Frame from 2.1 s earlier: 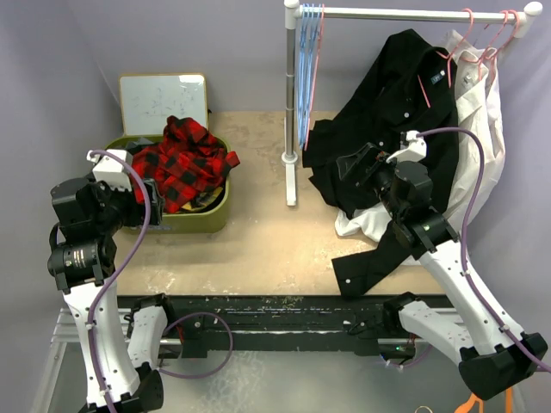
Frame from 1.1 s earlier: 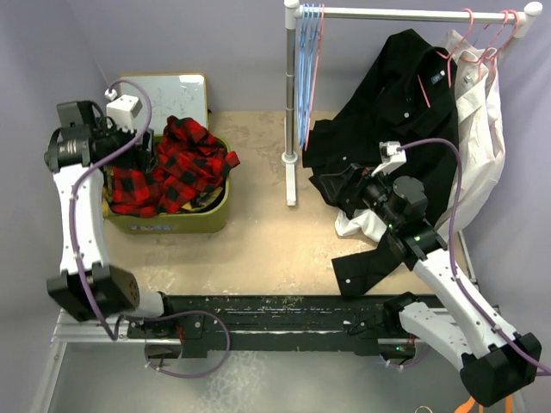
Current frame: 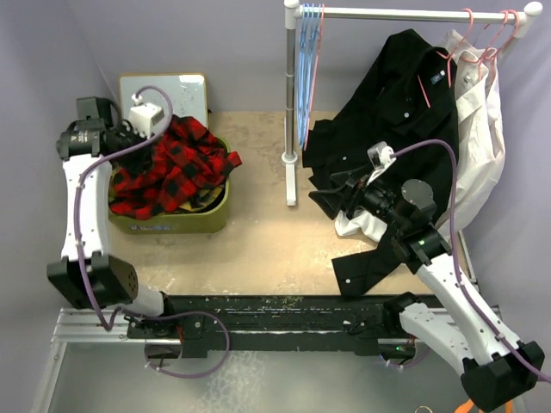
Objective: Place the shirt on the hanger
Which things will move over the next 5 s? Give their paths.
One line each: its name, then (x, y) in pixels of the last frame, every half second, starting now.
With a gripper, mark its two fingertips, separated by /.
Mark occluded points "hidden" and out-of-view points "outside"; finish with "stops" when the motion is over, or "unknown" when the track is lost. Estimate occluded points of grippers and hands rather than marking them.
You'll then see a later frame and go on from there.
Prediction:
red and black plaid shirt: (174, 169) (161, 170) (162, 169) (164, 168) (171, 169) (206, 166) (245, 187) (251, 201) (254, 208) (263, 212) (263, 212)
robot's left gripper: (153, 165)/(153, 165) (133, 124)/(133, 124) (136, 124)/(136, 125) (130, 126)/(130, 127) (143, 135)/(143, 135) (163, 127)/(163, 127) (234, 140)/(234, 140) (244, 147)/(244, 147) (240, 153)/(240, 153) (241, 149)/(261, 165) (210, 141)/(233, 167)
robot's right gripper: (311, 192)/(330, 176) (286, 166)/(305, 137) (221, 191)/(232, 162) (212, 181)/(226, 151) (213, 178)/(213, 178) (267, 145)/(267, 145) (295, 178)/(295, 178) (295, 204)/(295, 204) (309, 188)/(309, 188) (310, 187)/(336, 185) (323, 213)/(342, 182)

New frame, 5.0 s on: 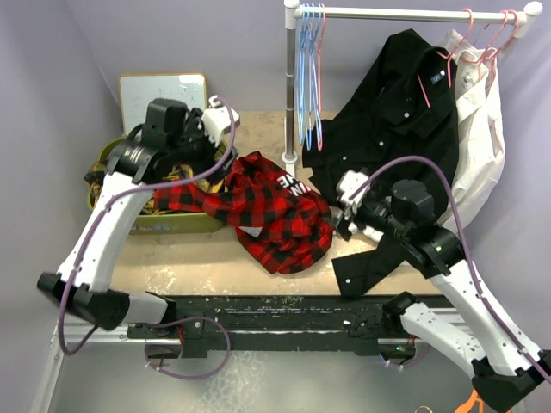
red and black plaid shirt: (263, 212) (263, 212) (263, 212) (262, 209) (259, 203) (254, 195) (266, 186) (265, 196) (256, 232) stops
robot's left gripper: (209, 144)/(231, 170) (209, 213)/(215, 246) (238, 251)/(231, 285) (259, 242)/(254, 273) (266, 251)/(266, 251) (263, 191)/(263, 191) (241, 145)/(241, 145) (240, 140)/(241, 140) (265, 178)/(267, 181) (242, 155)/(257, 185) (263, 231)/(263, 261)
robot's right gripper: (323, 216)/(341, 185) (317, 274)/(313, 242) (321, 262)/(319, 241) (322, 240)/(322, 240) (324, 236)/(324, 236) (320, 193)/(320, 193) (332, 100)/(332, 100) (323, 130)/(323, 130) (326, 199)/(326, 199) (344, 192)/(344, 192) (343, 189)/(343, 189)

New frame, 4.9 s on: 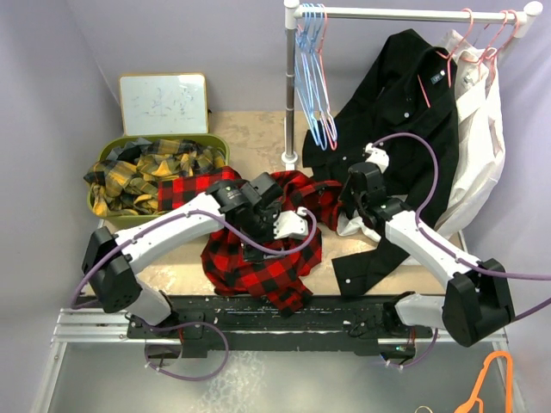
robot's left gripper: (261, 231)/(261, 262) (267, 252)/(267, 252) (267, 220)/(267, 220) (246, 196)/(248, 220) (274, 247)/(268, 276) (272, 248)/(270, 260) (266, 252)/(266, 252) (273, 253)/(266, 282) (284, 257)/(278, 281) (277, 223)/(277, 253) (272, 224)/(273, 251)
robot's right gripper: (344, 189)/(344, 189) (340, 190)/(340, 190) (340, 192)/(340, 192) (339, 192)/(339, 192) (339, 194)/(339, 194) (339, 195)/(339, 195) (337, 197)/(337, 197) stops

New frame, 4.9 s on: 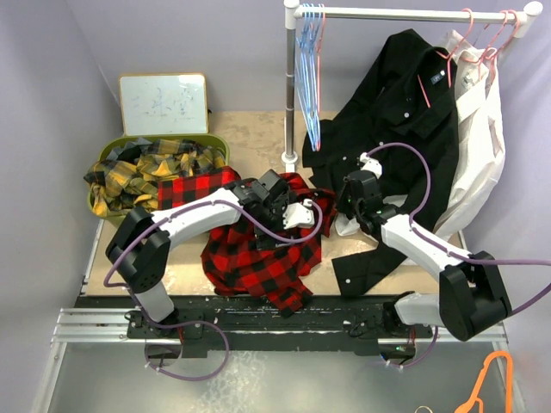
red and black plaid shirt: (259, 234) (259, 234) (257, 232) (253, 226) (246, 209) (247, 212) (249, 214) stops
robot's left gripper: (272, 222)/(273, 249) (270, 239)/(271, 240) (272, 217)/(272, 217) (234, 173)/(234, 173) (217, 136)/(217, 136) (206, 149)/(206, 149) (206, 162)/(206, 162) (205, 165)/(211, 169) (192, 153)/(216, 167) (171, 149)/(201, 163) (144, 146)/(180, 153)
robot's right gripper: (336, 199)/(336, 199) (336, 199)/(336, 199) (336, 199)/(336, 199) (331, 200)/(331, 200) (326, 202)/(326, 202) (329, 208)/(329, 208) (338, 225)/(338, 225) (328, 217)/(354, 224) (313, 197)/(338, 196) (324, 184)/(351, 182) (340, 166)/(370, 163)

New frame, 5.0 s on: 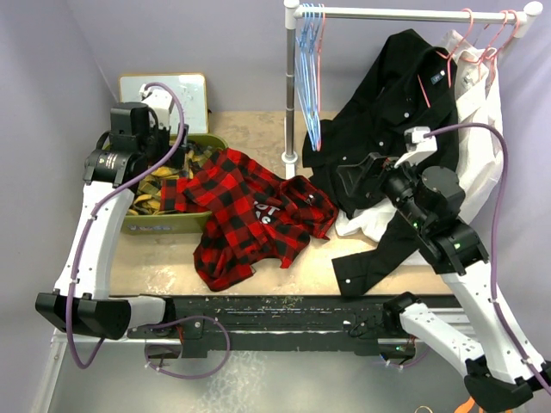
pink hanger: (319, 76) (319, 76) (319, 76) (319, 76) (319, 76) (322, 76) (330, 72) (344, 59) (371, 85) (392, 158) (364, 205)
robot's left gripper: (144, 146)/(180, 153) (141, 148)/(177, 155) (141, 148)/(177, 155) (141, 149)/(177, 156) (141, 149)/(177, 156) (142, 149)/(177, 157) (145, 149)/(180, 158) (175, 160)/(204, 177) (240, 169)/(262, 194) (273, 175)/(294, 195) (283, 187)/(283, 187)
robot's right gripper: (340, 166)/(371, 163) (350, 140)/(382, 140) (342, 115)/(374, 117) (322, 98)/(345, 101) (319, 88)/(341, 91) (318, 93)/(335, 95) (327, 98)/(339, 100) (339, 83)/(339, 83) (368, 120)/(368, 120) (385, 188)/(386, 188) (366, 235)/(366, 235)

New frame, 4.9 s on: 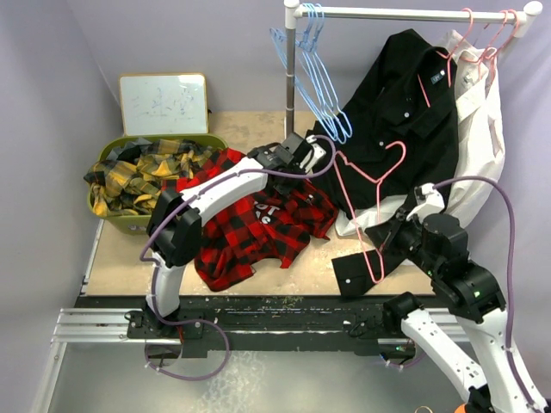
red and black plaid shirt: (249, 216) (249, 216) (249, 216) (248, 215) (247, 215) (245, 214) (243, 214) (242, 212) (241, 208) (238, 209) (239, 213)
pink hanger: (368, 202) (344, 219) (330, 217) (326, 211) (313, 209) (303, 204) (292, 198) (285, 190) (274, 188) (256, 180) (246, 175)
robot's left gripper: (284, 187)/(284, 187) (281, 175)/(281, 175) (279, 174)/(279, 174) (270, 174)/(270, 174) (272, 179)/(272, 179) (257, 179)/(257, 179) (252, 181)/(253, 181) (250, 172)/(250, 172) (237, 145)/(238, 145) (236, 147)/(236, 148) (231, 163)/(231, 164)
robot's right gripper: (368, 228)/(368, 228) (347, 258)/(347, 258) (337, 241)/(337, 241) (335, 232)/(335, 232) (326, 227)/(326, 227) (316, 227)/(316, 227) (301, 224)/(301, 224) (292, 204)/(292, 204) (286, 207)/(286, 207) (268, 202)/(268, 202) (252, 191)/(252, 191)

